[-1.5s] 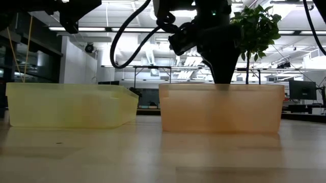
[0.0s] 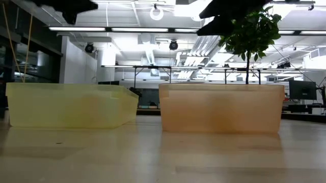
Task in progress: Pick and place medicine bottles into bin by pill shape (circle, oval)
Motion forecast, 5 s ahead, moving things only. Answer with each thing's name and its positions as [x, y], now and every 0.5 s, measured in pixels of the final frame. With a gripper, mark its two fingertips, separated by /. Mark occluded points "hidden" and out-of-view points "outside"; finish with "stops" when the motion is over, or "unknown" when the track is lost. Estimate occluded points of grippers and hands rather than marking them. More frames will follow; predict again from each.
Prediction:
robot's left gripper: [97, 7]/[97, 7] [92, 40]/[92, 40] [88, 44]/[88, 44] stops
robot's right gripper: [197, 18]/[196, 34] [211, 3]/[205, 27] [220, 11]/[214, 33] [252, 12]/[251, 14] [253, 33]/[253, 33] [258, 50]/[258, 50] stops

